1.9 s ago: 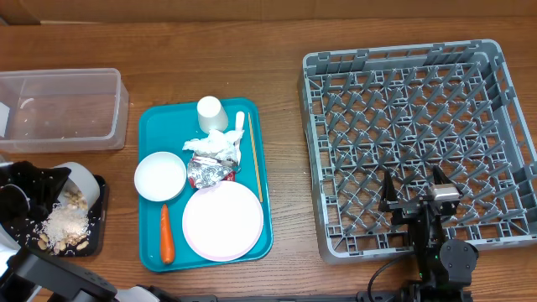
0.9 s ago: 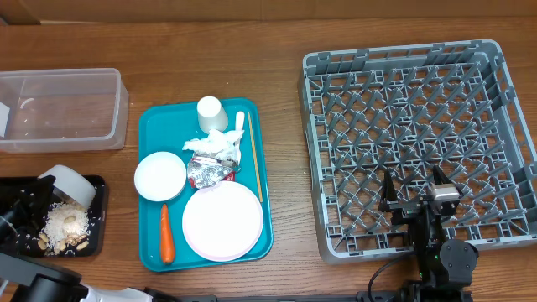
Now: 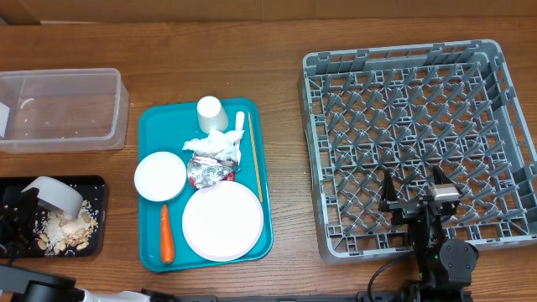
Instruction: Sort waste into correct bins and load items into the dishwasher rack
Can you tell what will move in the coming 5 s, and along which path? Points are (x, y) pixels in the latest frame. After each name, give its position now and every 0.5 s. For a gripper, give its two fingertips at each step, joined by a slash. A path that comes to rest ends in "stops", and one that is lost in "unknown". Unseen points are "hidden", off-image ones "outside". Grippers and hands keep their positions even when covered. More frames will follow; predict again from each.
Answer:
grey bowl: (54, 195) (50, 194) (49, 194) (48, 195) (48, 195) (45, 187) (43, 183) (42, 181) (44, 181) (45, 181) (51, 184)
robot's left gripper: (36, 190)/(36, 190) (32, 188)/(31, 188) (29, 187)/(29, 187) (32, 189)/(32, 189) (34, 192)/(34, 192) (28, 183)/(28, 183) (26, 181)/(26, 181) (25, 179)/(25, 179) (27, 180)/(27, 179) (28, 180)/(28, 180) (34, 185)/(34, 184)

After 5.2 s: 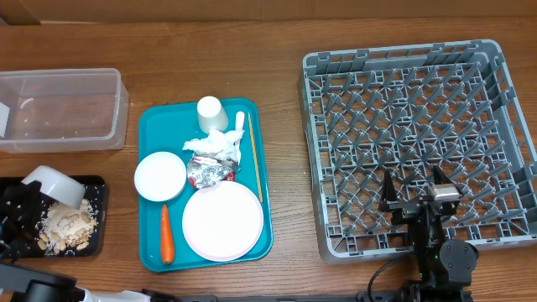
grey bowl: (55, 186) (78, 122) (151, 94) (157, 113) (158, 126) (162, 127) (165, 129) (166, 129) (166, 129) hidden hidden
robot's left gripper: (39, 183)/(39, 183) (66, 118)/(66, 118) (159, 86)/(159, 86) (172, 103)/(173, 103) (179, 117)/(179, 117) (177, 118)/(187, 115) (176, 120)/(185, 117) (165, 101)/(180, 96) (172, 123)/(195, 118) (240, 152)/(290, 162) (269, 190)/(316, 202)

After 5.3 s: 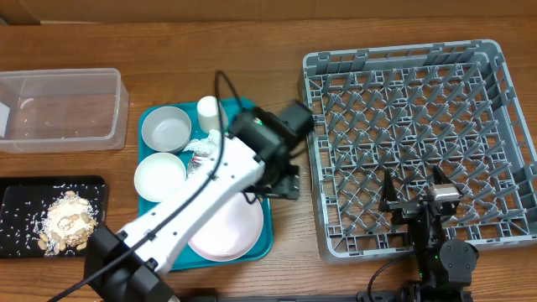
robot's left gripper: (237, 191)/(284, 193) (176, 184)/(223, 168) (131, 212)/(177, 182) (113, 240)/(148, 199) (138, 252)/(172, 216) (146, 254)/(183, 221) (154, 245)/(194, 218) (166, 241)/(209, 221) (182, 235)/(226, 222) (161, 232)/(205, 212) (129, 234)/(166, 200)

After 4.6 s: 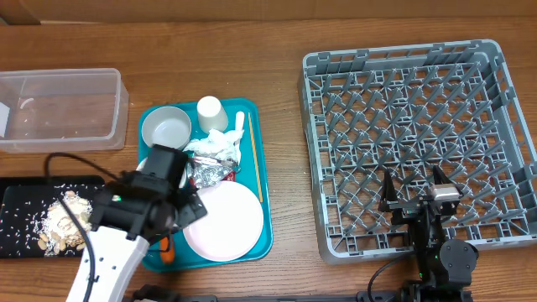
robot's left gripper: (151, 234)/(193, 209) (128, 235)/(164, 200) (132, 237)/(168, 202) (136, 238)/(171, 203) (180, 220)/(221, 205) (198, 215)/(239, 207) (189, 210)/(232, 202) (173, 197)/(219, 187) (120, 208)/(163, 180) (105, 220)/(145, 186) (105, 220)/(145, 186)

